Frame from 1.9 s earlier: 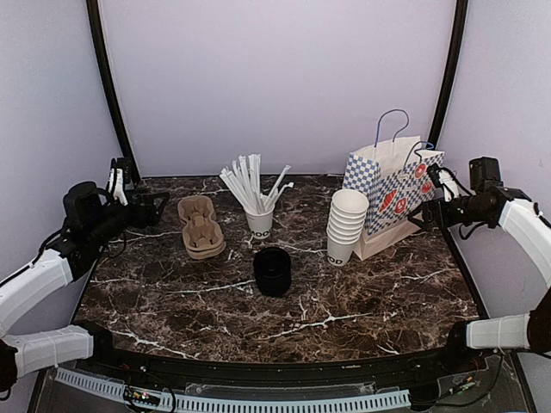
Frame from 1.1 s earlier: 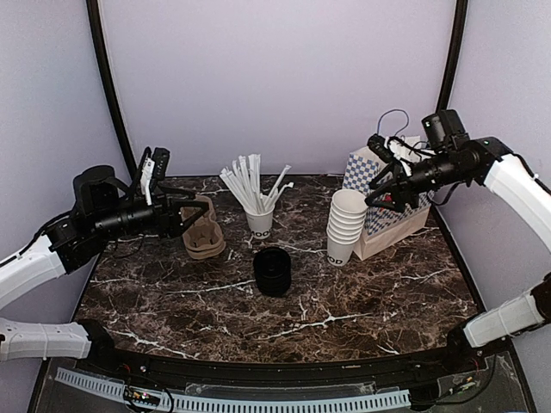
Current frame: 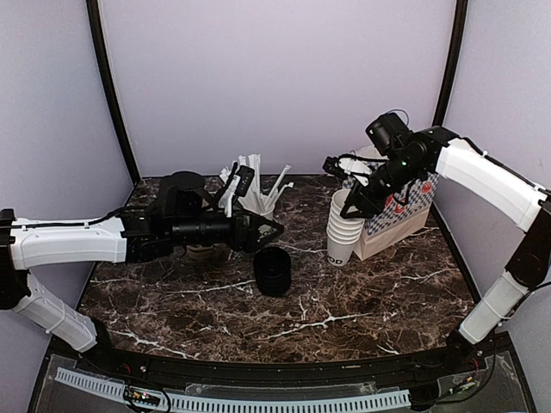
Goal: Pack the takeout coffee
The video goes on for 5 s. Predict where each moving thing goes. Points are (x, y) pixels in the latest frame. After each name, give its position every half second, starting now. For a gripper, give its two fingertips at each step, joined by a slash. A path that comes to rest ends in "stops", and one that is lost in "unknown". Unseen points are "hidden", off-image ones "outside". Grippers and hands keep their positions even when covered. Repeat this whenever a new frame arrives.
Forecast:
white paper cup: (348, 213) (348, 213) (348, 211) (351, 188) (356, 172) (350, 223) (335, 282) (322, 285) (321, 290) stops
robot's left gripper: (265, 221)/(283, 230) (279, 216)/(298, 221) (298, 214)/(318, 210) (309, 215)/(328, 207) (293, 194)/(315, 196) (233, 202)/(262, 217) (226, 223)/(254, 240) (232, 223)/(259, 240) (249, 239)/(265, 252) (284, 253)/(298, 265) (283, 264)/(297, 273)
robot's right gripper: (343, 216)/(348, 204) (344, 214)/(346, 210) (345, 209)/(345, 208) (347, 192)/(347, 192) (359, 167)/(359, 166) (355, 221)/(355, 220) (337, 283)/(337, 283) (324, 288)/(324, 287) (330, 276)/(327, 258) (379, 244)/(383, 231) (379, 246)/(384, 233)

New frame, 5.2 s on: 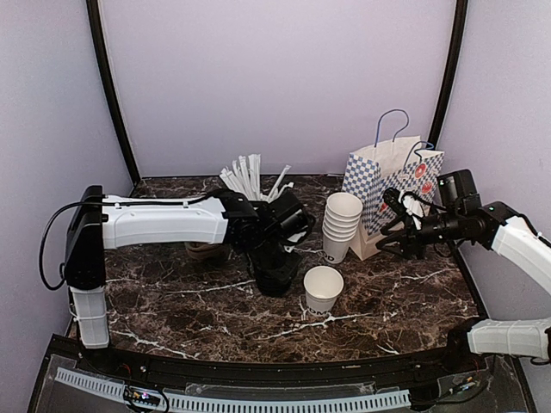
black cup lid: (272, 260) (272, 260) (277, 244) (282, 186) (276, 156) (283, 150) (283, 150) (282, 149) (282, 148) (283, 147) (288, 148)
robot's left gripper: (281, 268)/(294, 277) (285, 272)/(289, 275) (285, 261)/(288, 263) (292, 184)/(295, 186) (284, 157)/(285, 158) (283, 153)/(283, 154) (284, 157)/(284, 157) (284, 152)/(284, 152) stops
robot's right gripper: (378, 245)/(383, 232) (378, 246)/(383, 232) (378, 246)/(383, 232) (361, 217)/(363, 193) (320, 190)/(316, 163) (307, 162)/(300, 148) (304, 148)/(295, 142) (296, 151)/(288, 147) (293, 152)/(286, 148) stops

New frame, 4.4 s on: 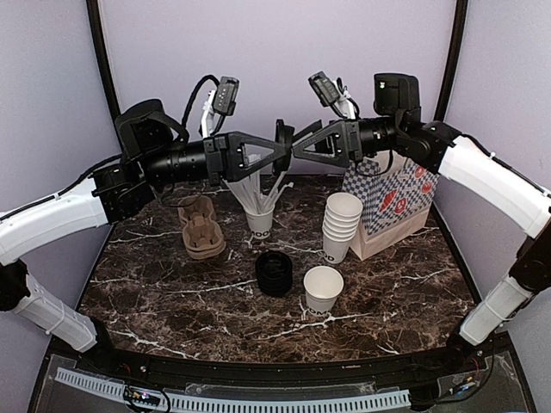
black cup lid: (282, 147) (287, 148) (292, 149) (304, 154) (320, 225) (326, 264) (326, 274) (323, 277) stops
robot's left gripper: (283, 149)/(283, 149) (283, 149)/(283, 149) (283, 150)/(283, 150) (263, 168)/(269, 173) (229, 176)/(245, 182) (236, 194)/(253, 200) (234, 199)/(252, 206) (234, 200)/(252, 207) (235, 203)/(252, 209) (244, 217)/(262, 223) (281, 253)/(297, 256)
robot's right gripper: (294, 152)/(284, 149) (291, 153)/(282, 149) (287, 152)/(282, 150) (305, 158)/(306, 151) (329, 233)/(329, 210) (335, 276)/(331, 251) (334, 283)/(328, 259) (333, 286)/(327, 260) (333, 288)/(326, 258) (336, 276)/(329, 243) (360, 259)/(365, 236)

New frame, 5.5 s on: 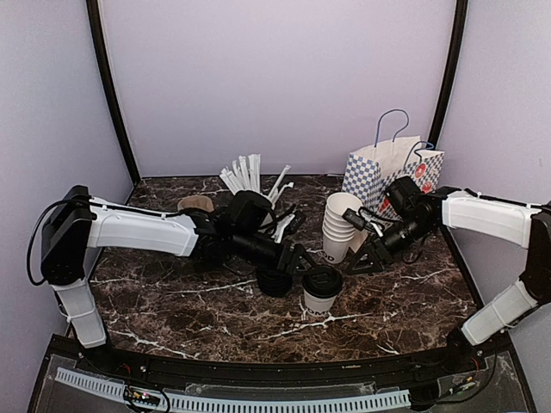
robot's left gripper: (303, 270)/(317, 270) (305, 276)/(316, 276) (307, 276)/(316, 276) (310, 275)/(319, 274) (309, 274)/(317, 273) (310, 272)/(318, 272) (316, 253)/(330, 256) (306, 260)/(322, 269) (291, 280)/(312, 295) (291, 289)/(312, 307) (291, 290)/(312, 309)
robot's right gripper: (349, 271)/(353, 263) (345, 278)/(347, 275) (345, 284)/(345, 283) (343, 286)/(345, 287) (341, 287)/(344, 292) (342, 286)/(345, 290) (342, 270)/(345, 268) (354, 256)/(358, 249) (357, 262)/(360, 253) (348, 277)/(350, 261) (341, 282)/(343, 265)

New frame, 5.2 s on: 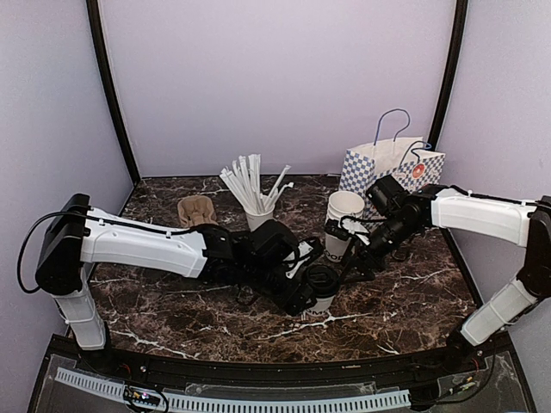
white paper cup: (320, 289) (319, 284) (319, 279) (319, 279) (319, 279) (319, 280) (319, 280) (320, 279) (320, 278) (320, 278) (327, 279)
black cup lid: (320, 280) (320, 274) (319, 269) (319, 269) (319, 270) (319, 270) (319, 270) (320, 269) (321, 268) (321, 267) (328, 268)
robot's left gripper: (294, 284)/(314, 304) (286, 271)/(306, 290) (276, 274)/(296, 292) (291, 278)/(315, 289) (297, 263)/(316, 267) (308, 257)/(325, 262) (287, 245)/(306, 249) (289, 276)/(302, 274) (295, 278)/(307, 276) (289, 271)/(303, 269) (290, 264)/(304, 262)
robot's right gripper: (341, 281)/(343, 264) (341, 280)/(344, 262) (344, 278)/(347, 259) (335, 273)/(338, 251) (336, 281)/(336, 260) (347, 288)/(346, 267) (354, 260)/(358, 249) (343, 265)/(347, 261) (341, 265)/(344, 262) (342, 272)/(344, 269) (353, 268)/(354, 263)

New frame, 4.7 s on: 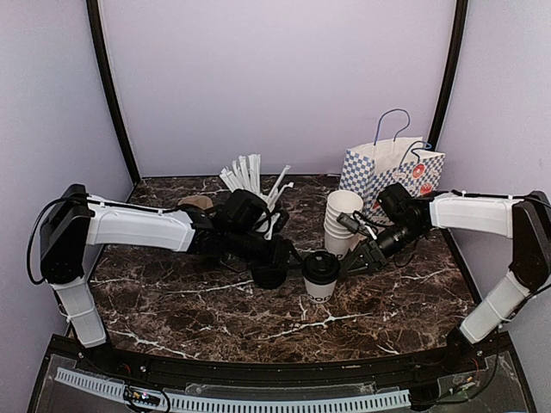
white paper cup: (320, 278) (330, 279) (337, 280) stops
black cup lid: (321, 267) (331, 268) (338, 269) stops
robot's left gripper: (288, 267)/(303, 265) (293, 262)/(307, 259) (304, 266)/(318, 263) (310, 274)/(322, 271) (314, 271)/(325, 268) (314, 267)/(323, 264) (314, 267)/(321, 266) (316, 263)/(322, 262) (311, 259)/(319, 259) (320, 252)/(329, 252) (316, 246)/(333, 246)
robot's right gripper: (343, 274)/(344, 269) (353, 265)/(355, 260) (367, 249)/(371, 245) (362, 254)/(366, 253) (359, 259)/(361, 260) (358, 262)/(359, 264) (356, 263)/(357, 265) (359, 259)/(360, 261) (364, 252)/(367, 251) (364, 254)/(366, 252) (365, 240)/(369, 237)

